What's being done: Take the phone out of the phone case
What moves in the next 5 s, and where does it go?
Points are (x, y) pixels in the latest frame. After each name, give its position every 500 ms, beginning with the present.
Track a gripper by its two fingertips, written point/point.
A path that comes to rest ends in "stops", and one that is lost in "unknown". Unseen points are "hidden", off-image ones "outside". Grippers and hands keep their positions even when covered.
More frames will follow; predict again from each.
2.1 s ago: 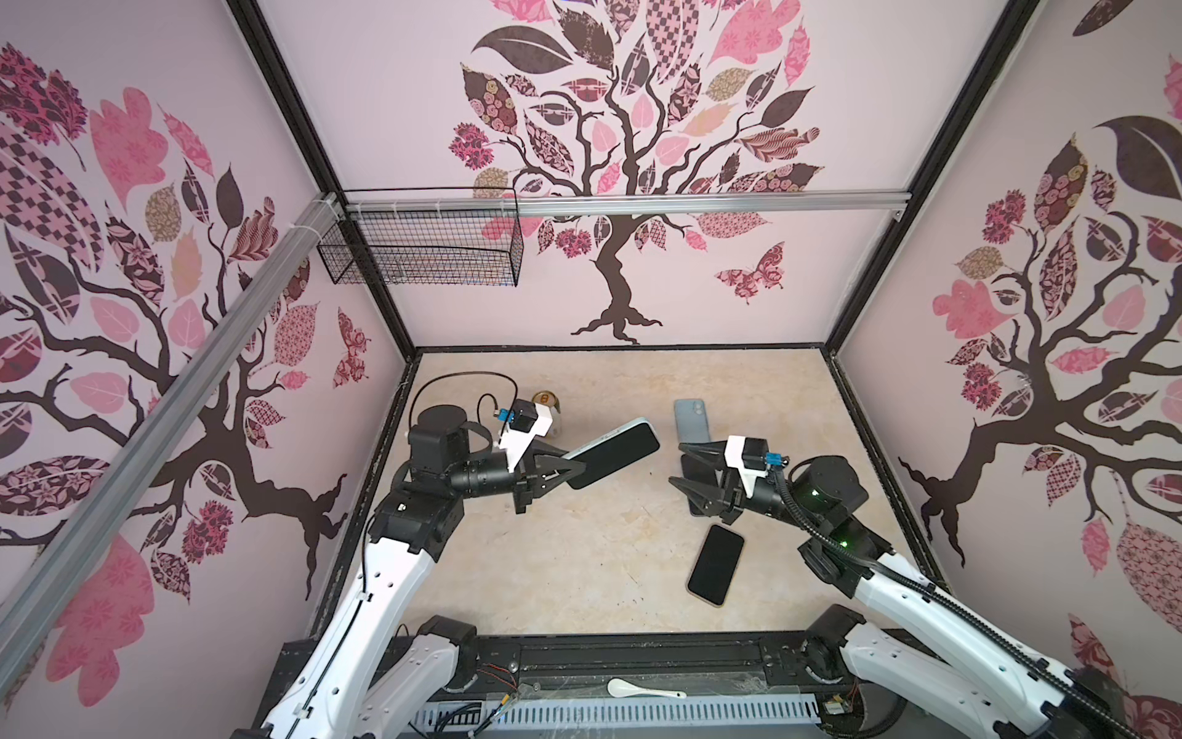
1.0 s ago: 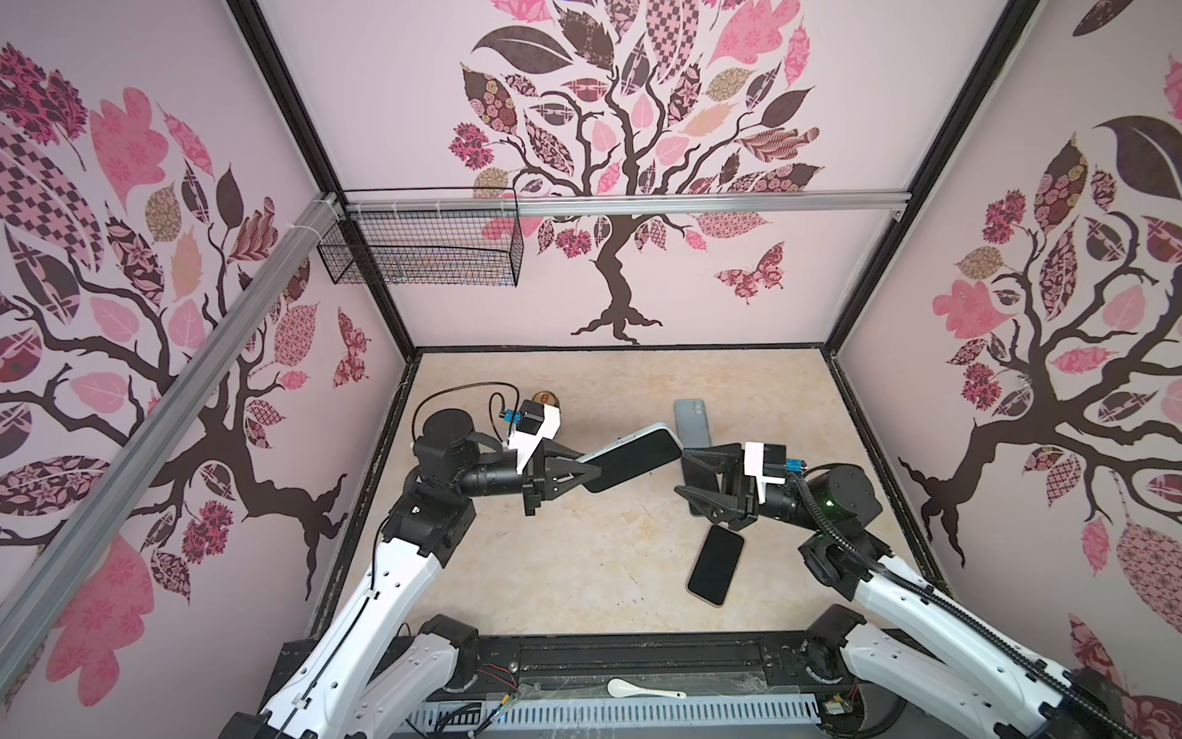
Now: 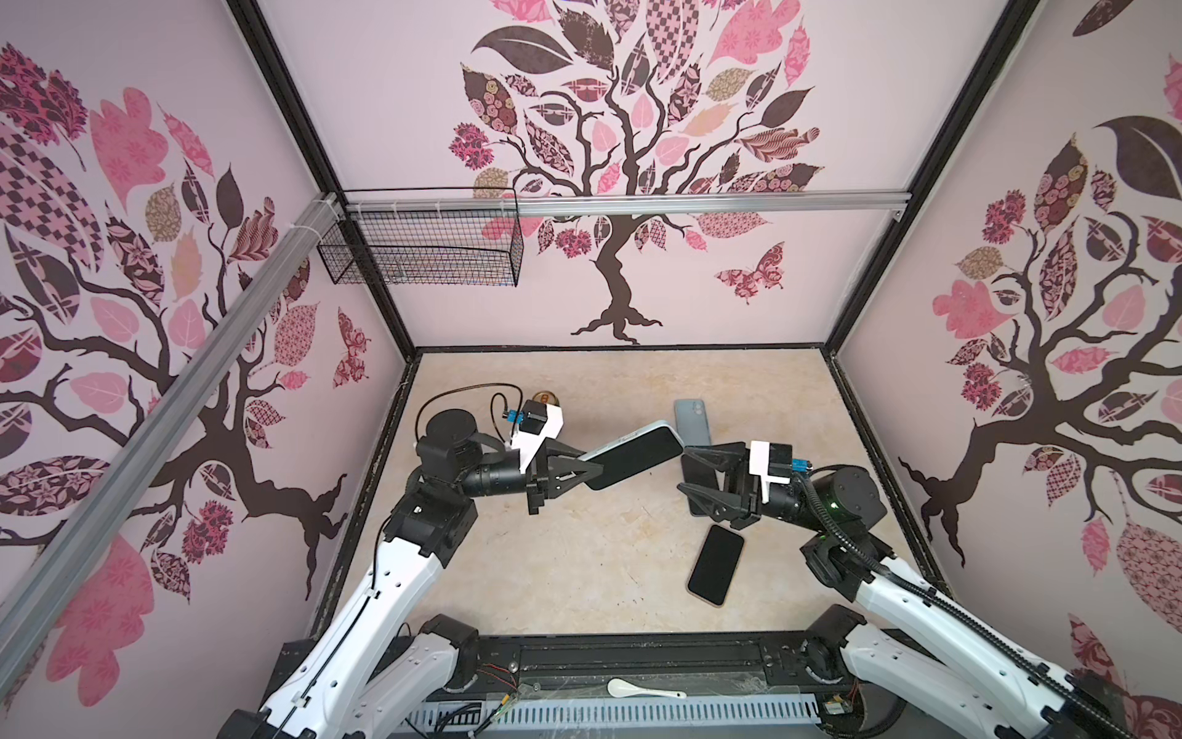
black phone: (632, 454) (632, 454) (634, 454) (637, 453) (639, 451) (641, 449) (644, 450) (650, 467) (659, 489) (654, 501) (653, 508)
light blue phone case: (630, 453) (630, 453) (632, 451) (635, 449) (638, 447) (640, 444) (645, 445) (654, 462) (660, 485) (652, 499) (651, 506)
robot's left gripper: (600, 463)/(601, 469) (603, 466)/(603, 472) (605, 475)/(605, 481) (605, 462)/(606, 468) (608, 455)/(609, 461) (611, 454)/(612, 461) (613, 446)/(614, 461) (587, 422)/(613, 455) (597, 438)/(620, 461) (600, 458)/(622, 485) (626, 482)/(640, 506)
robot's right gripper: (678, 484)/(684, 450) (677, 483)/(683, 450) (668, 491)/(671, 459) (670, 476)/(666, 447) (670, 457)/(667, 438) (669, 443)/(668, 438) (669, 444)/(668, 438) (663, 463)/(665, 458) (656, 485)/(657, 481) (640, 497)/(640, 492) (634, 513)/(634, 508)

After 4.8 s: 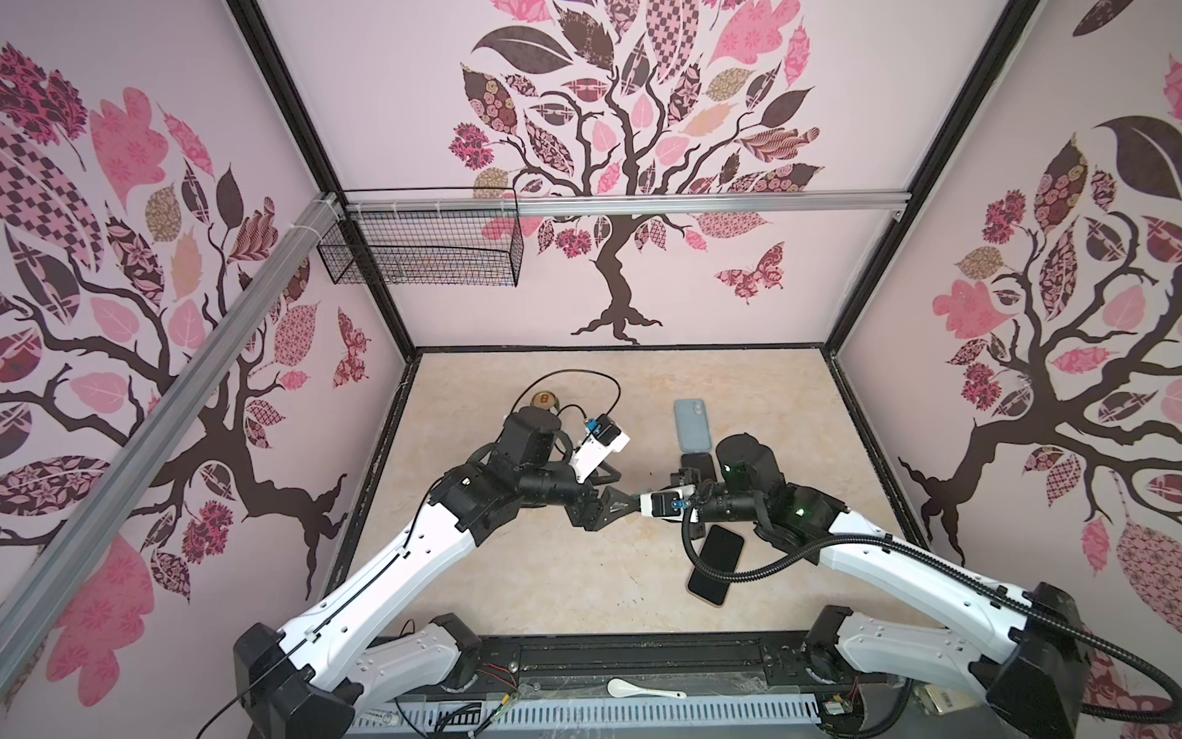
black phone: (654, 506) (652, 510) (652, 511) (652, 510) (646, 510) (646, 519) (646, 519) (667, 517) (693, 477) (687, 489) (686, 496)
light blue phone case: (652, 504) (651, 508) (650, 509) (650, 508) (639, 501) (627, 495) (619, 488) (591, 466) (613, 477) (597, 485) (583, 491)
robot's left gripper: (620, 477)/(637, 505) (628, 483)/(641, 503) (633, 489)/(642, 506) (638, 498)/(639, 500) (634, 482)/(635, 484) (626, 478)/(627, 479) (606, 464)/(607, 465) (584, 444)/(586, 445) (600, 457)/(602, 457) (561, 474)/(575, 467) (543, 496)/(565, 497)
robot's right gripper: (636, 509)/(635, 504) (633, 515)/(633, 510) (633, 517)/(632, 512) (633, 517)/(632, 511) (633, 508)/(633, 503) (633, 510)/(633, 505) (653, 518)/(654, 513) (666, 516)/(668, 511) (694, 470)/(697, 467) (692, 472)/(696, 470) (687, 483)/(690, 481)

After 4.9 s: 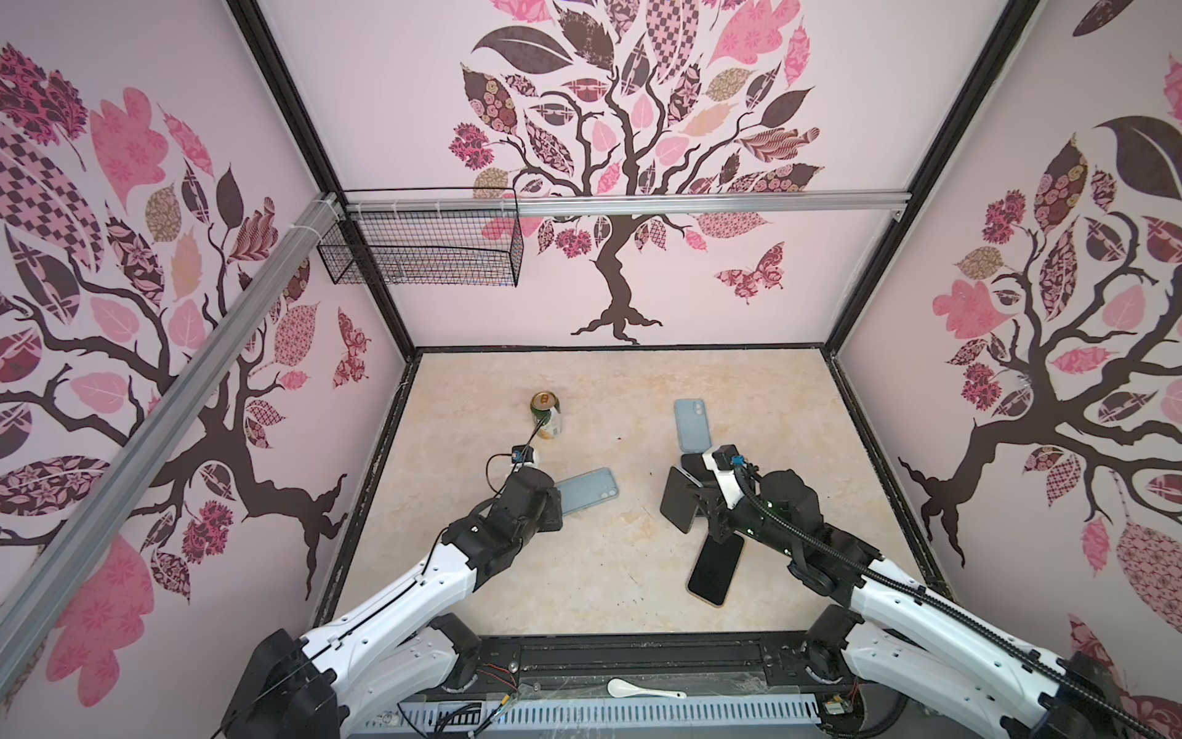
black phone: (683, 499) (694, 484) (689, 491) (689, 497) (689, 497) (710, 482) (731, 467) (734, 467) (734, 469) (724, 471) (694, 477)
light blue phone case: (584, 491) (582, 491) (582, 491) (582, 491) (584, 493) (609, 453) (634, 415) (642, 416) stops
robot's left gripper: (539, 497)/(560, 495) (566, 481)/(584, 488) (576, 468)/(593, 479) (571, 476)/(585, 485) (575, 477)/(580, 481) (584, 468)/(585, 469) (614, 411)/(615, 411) (624, 408)/(625, 408) (622, 417)/(626, 417) (620, 411)/(635, 409) (603, 417)/(623, 425)
robot's right gripper: (687, 488)/(690, 485) (701, 471)/(704, 470) (701, 477)/(703, 475) (701, 483)/(704, 481) (701, 484)/(703, 482) (715, 472)/(719, 470) (741, 453)/(745, 453) (753, 451)/(756, 452) (748, 452)/(752, 453) (741, 461)/(744, 461) (710, 461)/(712, 460)

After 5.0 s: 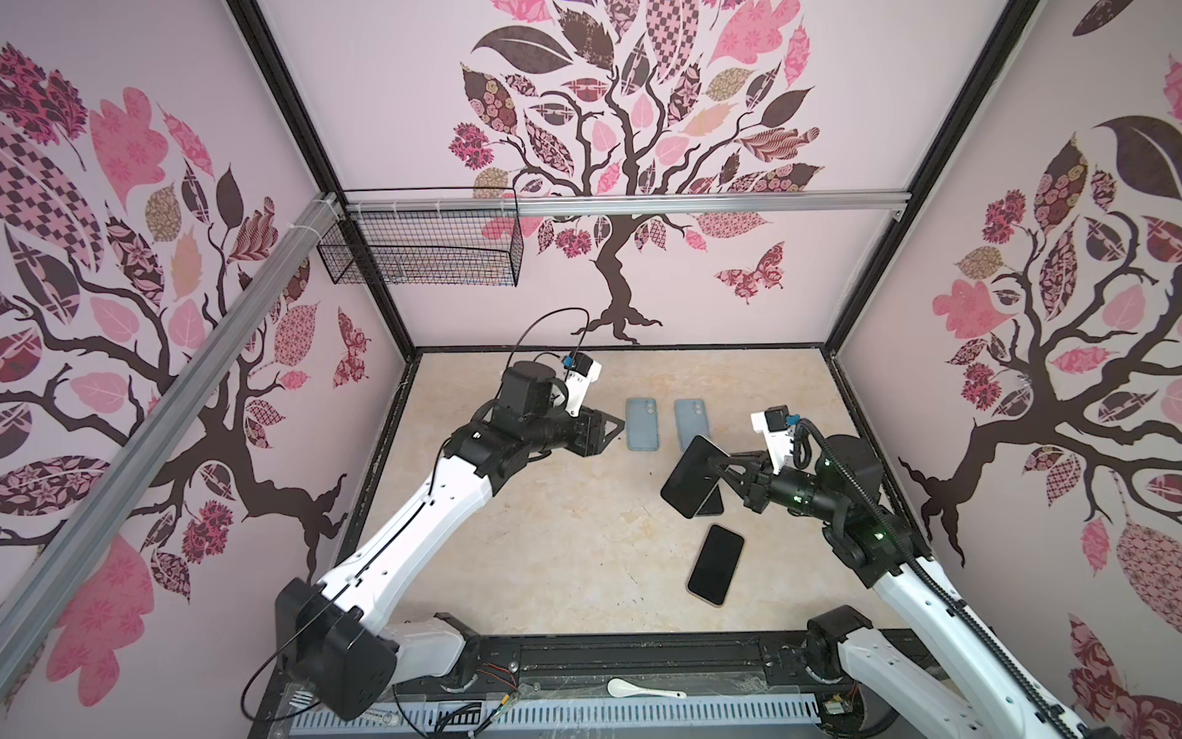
black phone: (694, 477) (652, 504) (650, 497) (647, 490) (643, 477) (636, 448) (639, 450) (643, 453) (659, 473) (662, 486) (652, 486)
robot's left gripper: (603, 417)/(623, 425) (619, 483)/(634, 505) (628, 513)/(631, 522) (629, 515)/(629, 518) (627, 500)/(628, 502) (626, 476)/(627, 478) (630, 477)/(631, 479) (628, 477)/(630, 481) (579, 486)/(607, 491) (575, 501)/(606, 501) (571, 492)/(607, 491)
robot's right gripper: (710, 461)/(712, 460) (669, 481)/(669, 478) (667, 473)/(666, 471) (667, 468)/(666, 466) (675, 456)/(670, 441) (666, 466)/(661, 453) (656, 456)/(652, 449) (653, 453)/(652, 451) (677, 477)/(679, 478) (674, 486)/(676, 487) (659, 482)/(661, 483)

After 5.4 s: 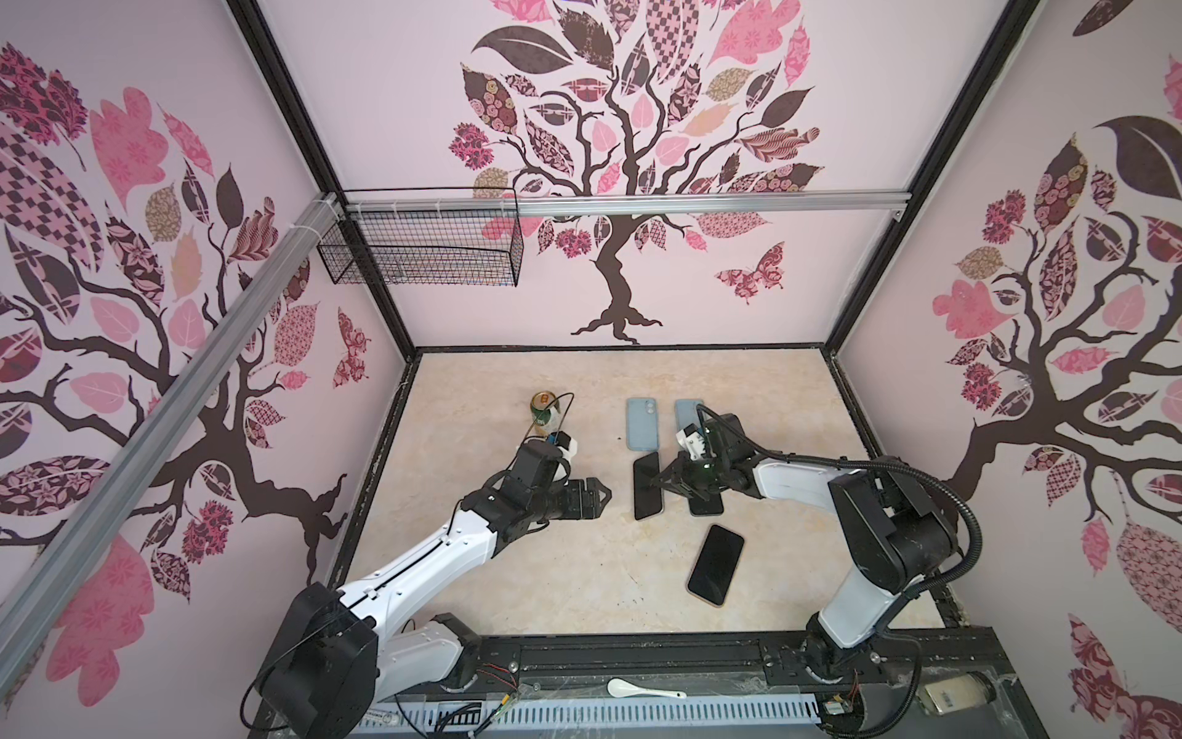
robot's left gripper: (577, 496)/(610, 495) (577, 500)/(608, 498) (579, 502)/(610, 500) (578, 506)/(610, 503) (611, 524)/(644, 534) (651, 544)/(684, 563) (656, 545)/(689, 562) (649, 551)/(681, 568) (647, 552)/(680, 568) (645, 548)/(681, 564) (653, 546)/(685, 560)
robot's right gripper: (654, 482)/(656, 483) (652, 480)/(654, 482) (653, 480)/(658, 483) (657, 479)/(667, 484) (683, 483)/(701, 489) (709, 508)/(752, 526) (708, 527)/(751, 551) (704, 533)/(747, 555) (707, 537)/(745, 553) (708, 537)/(743, 552) (701, 519)/(733, 536)

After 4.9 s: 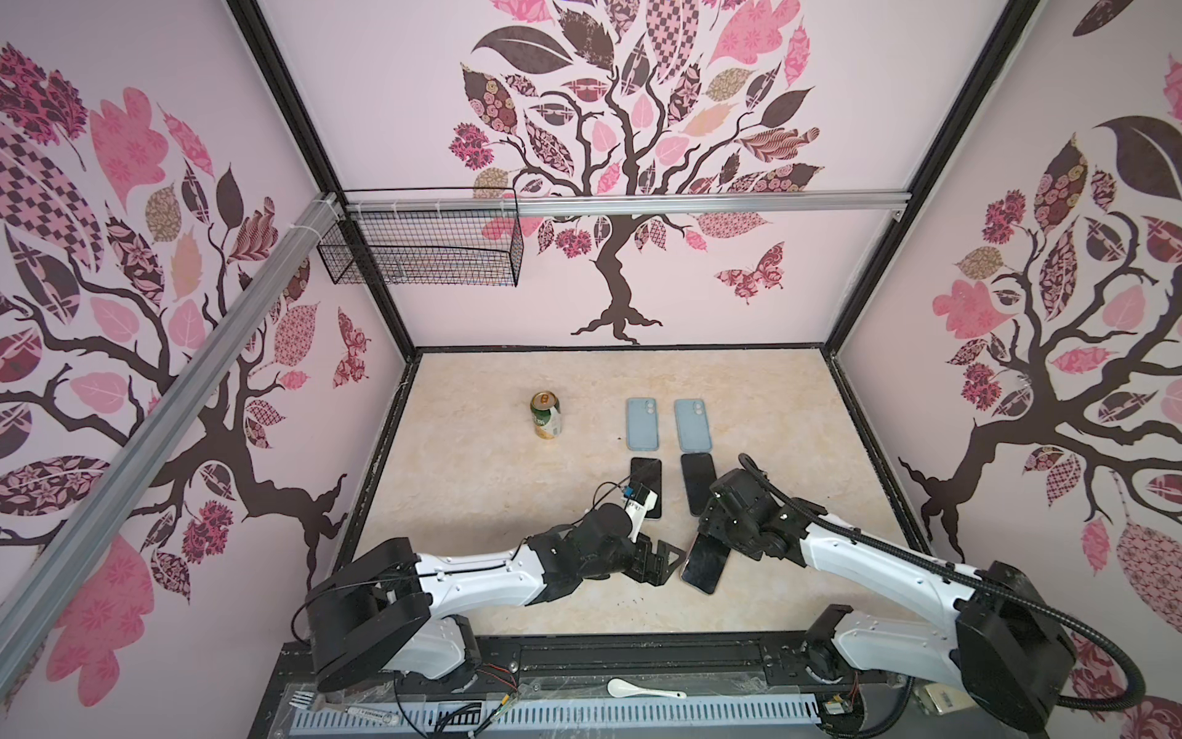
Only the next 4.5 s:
black phone with pink case: (709, 556) (698, 548) (696, 550) (697, 548) (699, 545) (700, 542) (672, 523) (651, 510) (637, 502) (622, 494)
robot's left gripper: (651, 542)/(684, 556) (658, 561)/(681, 571) (671, 559)/(681, 563) (673, 555)/(684, 560) (675, 554)/(685, 558) (678, 554)/(682, 556) (664, 539)/(668, 540) (616, 495)/(620, 497) (585, 485)/(589, 486) (593, 497)/(596, 500)
robot's right gripper: (703, 520)/(736, 537) (694, 513)/(723, 531) (695, 516)/(717, 541) (701, 515)/(716, 545) (706, 513)/(719, 543) (709, 512)/(721, 543) (709, 479)/(731, 511) (692, 461)/(725, 456) (663, 473)/(682, 447) (666, 502)/(671, 467)

